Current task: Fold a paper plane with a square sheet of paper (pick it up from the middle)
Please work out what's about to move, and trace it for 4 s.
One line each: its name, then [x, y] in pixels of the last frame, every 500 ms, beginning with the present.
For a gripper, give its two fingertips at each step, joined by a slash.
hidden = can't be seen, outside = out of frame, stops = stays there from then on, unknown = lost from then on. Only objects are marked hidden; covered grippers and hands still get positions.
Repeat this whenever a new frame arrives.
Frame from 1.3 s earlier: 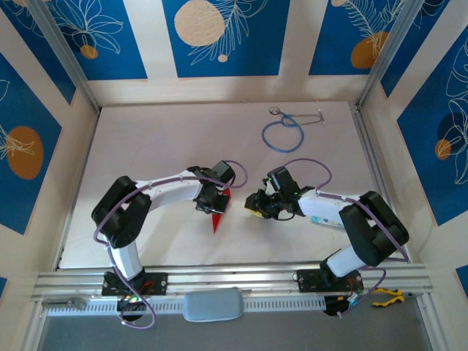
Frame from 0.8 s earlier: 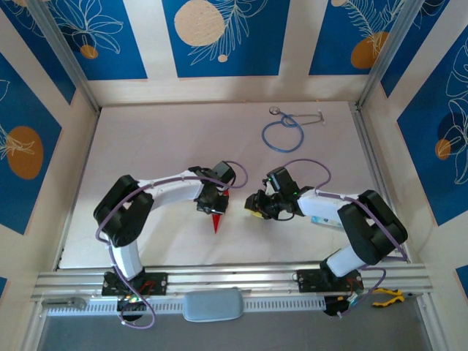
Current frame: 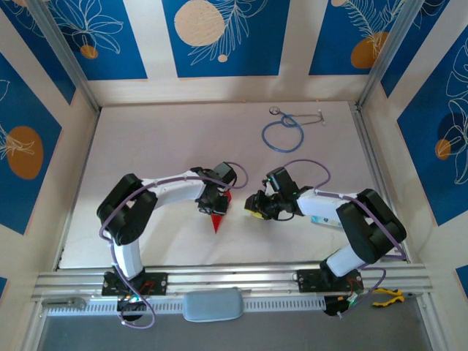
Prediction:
red paper plane: [219, 202] [222, 200] [225, 198] [226, 196] stops
robot's left gripper: [215, 212]/[219, 213] [217, 210]/[224, 211] [218, 209]/[228, 209] [218, 207]/[230, 208] [219, 205]/[231, 205] [219, 198]/[233, 198] [169, 173]/[197, 171] [133, 173]/[159, 173] [135, 173]/[160, 173]
robot's right gripper: [246, 208]/[252, 212] [251, 199]/[258, 202] [267, 196]/[274, 200] [270, 199]/[278, 203] [272, 199]/[279, 204] [275, 195]/[283, 199] [293, 167]/[318, 171] [294, 170]/[317, 169] [294, 165]/[317, 164]

